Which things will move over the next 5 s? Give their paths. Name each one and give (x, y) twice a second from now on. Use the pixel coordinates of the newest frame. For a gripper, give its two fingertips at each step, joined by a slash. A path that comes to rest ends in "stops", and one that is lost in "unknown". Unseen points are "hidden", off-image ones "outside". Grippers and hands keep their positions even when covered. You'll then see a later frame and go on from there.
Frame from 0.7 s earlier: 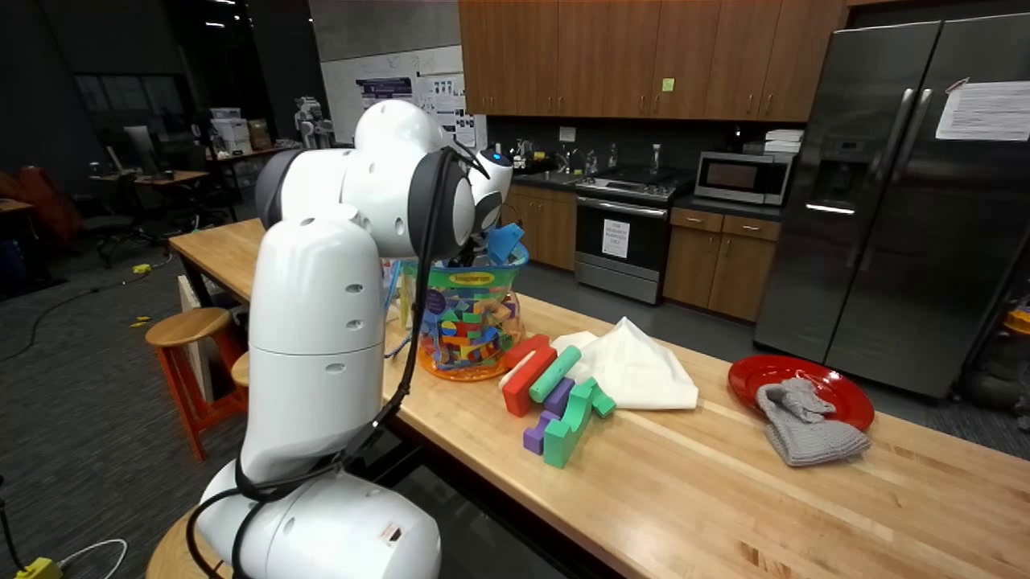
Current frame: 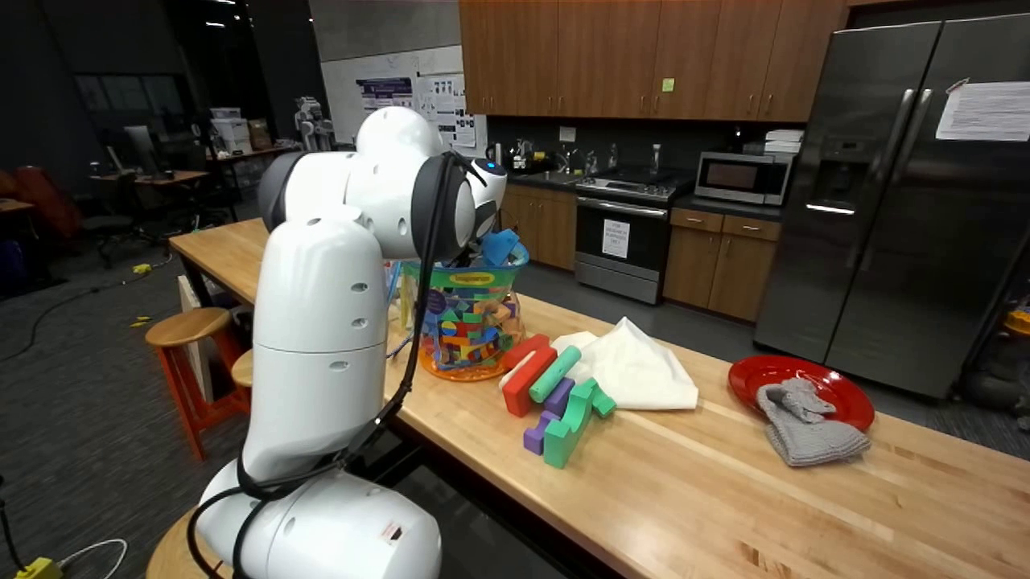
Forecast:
blue triangular foam block: hidden hidden hidden hidden hidden (558, 190) (588, 206) (608, 227) (600, 270) (589, 319) (583, 365)
gripper: (462, 275)/(448, 292) (460, 281)/(453, 291) (465, 278)/(457, 288) (475, 248)/(469, 258) (509, 204)/(503, 215) (546, 175)/(539, 189) (575, 191)/(566, 204) (604, 210)/(591, 222) (597, 255)/(580, 264) (575, 314)/(555, 318) (590, 349)/(568, 353)

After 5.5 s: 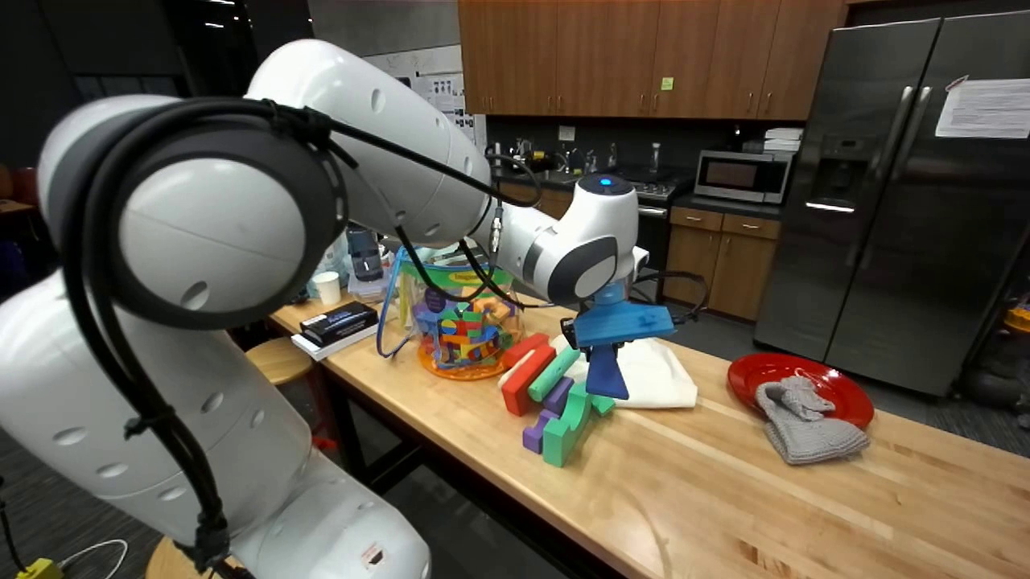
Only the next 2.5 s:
blue triangular foam block: (605, 373) (608, 374) (611, 375) (618, 389) (626, 405) (624, 411)
gripper: (612, 357)/(590, 360) (615, 346)/(592, 346) (618, 356)/(597, 354) (637, 368)/(616, 365) (646, 367)/(615, 364) (647, 367)/(614, 363)

